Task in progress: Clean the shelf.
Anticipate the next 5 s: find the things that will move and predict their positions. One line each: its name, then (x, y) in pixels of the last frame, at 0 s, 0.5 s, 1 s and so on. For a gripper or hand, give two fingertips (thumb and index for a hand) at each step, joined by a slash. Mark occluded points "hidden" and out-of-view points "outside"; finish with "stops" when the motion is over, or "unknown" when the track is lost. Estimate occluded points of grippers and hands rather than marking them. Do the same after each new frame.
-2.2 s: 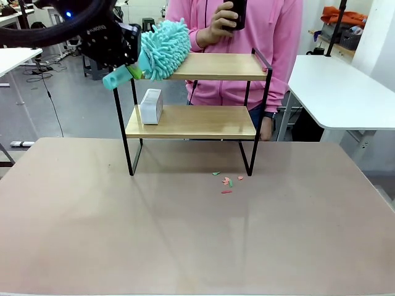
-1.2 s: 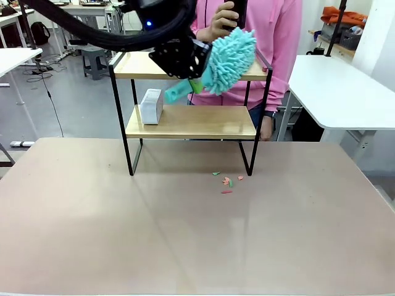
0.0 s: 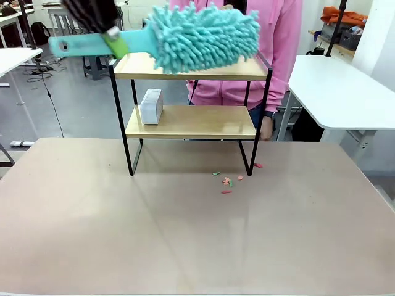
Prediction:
turquoise microfiber duster: (171, 41) (114, 37) (40, 15) (12, 66) (12, 96) (11, 93) (12, 92) hidden hidden (95, 144) (117, 171)
black mesh pen holder: (234, 13) (233, 15) (232, 16) (224, 10) (186, 13) (155, 32) (149, 41) stops
hand on the left: (225, 8)/(233, 7) (224, 12)/(232, 12) (222, 13)/(230, 12) (214, 6)/(221, 4) (192, 11)/(174, 4) (174, 32)/(136, 17) (174, 45)/(147, 37) (170, 78)/(158, 82) outside outside outside
hand on the right: (260, 137)/(263, 143) (260, 137)/(262, 143) (259, 137)/(262, 143) (258, 137)/(260, 143) (256, 137)/(258, 143) (252, 135)/(254, 142) outside outside outside outside (256, 133)/(258, 141)
robot's left gripper: (125, 56)/(122, 56) (50, 56)/(50, 58) outside outside outside outside outside outside outside outside outside
robot's right gripper: outside outside outside outside outside outside outside outside outside outside (324, 127)/(358, 98)

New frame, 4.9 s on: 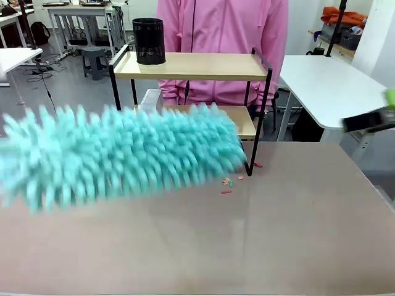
turquoise microfiber duster: (111, 157) (142, 225) (156, 216) (156, 212) (156, 208) (158, 208) (159, 210) (169, 213) (241, 172) (312, 131) (355, 112)
hand on the right: (255, 131)/(257, 141) (260, 138)/(263, 144) (258, 136)/(261, 142) (258, 136)/(260, 142) (257, 136)/(260, 142) (257, 136)/(260, 142) (257, 136)/(260, 142) (259, 136)/(261, 142) (260, 136)/(263, 142) (260, 135)/(264, 141) (273, 131)/(274, 138)
robot's left gripper: outside outside outside outside/(3, 224) outside/(3, 221) outside/(3, 221) outside/(19, 214) outside/(18, 183) outside (11, 70)/(29, 108) (7, 74)/(22, 113)
robot's right gripper: (344, 126)/(384, 97) (263, 163)/(284, 136) (230, 209)/(248, 190) (231, 212)/(251, 193) (229, 213)/(233, 210) (229, 214)/(234, 210) (231, 215)/(234, 212) (237, 214)/(240, 211) (310, 145)/(319, 139) outside outside

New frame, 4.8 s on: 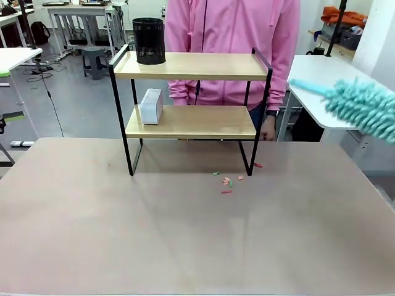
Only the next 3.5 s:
turquoise microfiber duster: (355, 106) (355, 121) (354, 137) (353, 133) (352, 131) (339, 103) (248, 30) (223, 30)
hand on the right: (261, 135)/(265, 140) (292, 126)/(287, 136) (322, 117)/(309, 132) (320, 115)/(306, 123) (318, 112)/(303, 120) (296, 97)/(288, 107) (248, 71)/(244, 79) (235, 74)/(236, 84)
robot's left gripper: (10, 74)/(25, 113) (7, 75)/(22, 113) (8, 75)/(22, 113) (8, 75)/(22, 113) (8, 75)/(22, 113) (8, 75)/(22, 113) (59, 98)/(67, 137) (85, 123)/(85, 158)
robot's right gripper: outside outside outside outside outside outside (358, 146)/(366, 106) (282, 146)/(283, 109)

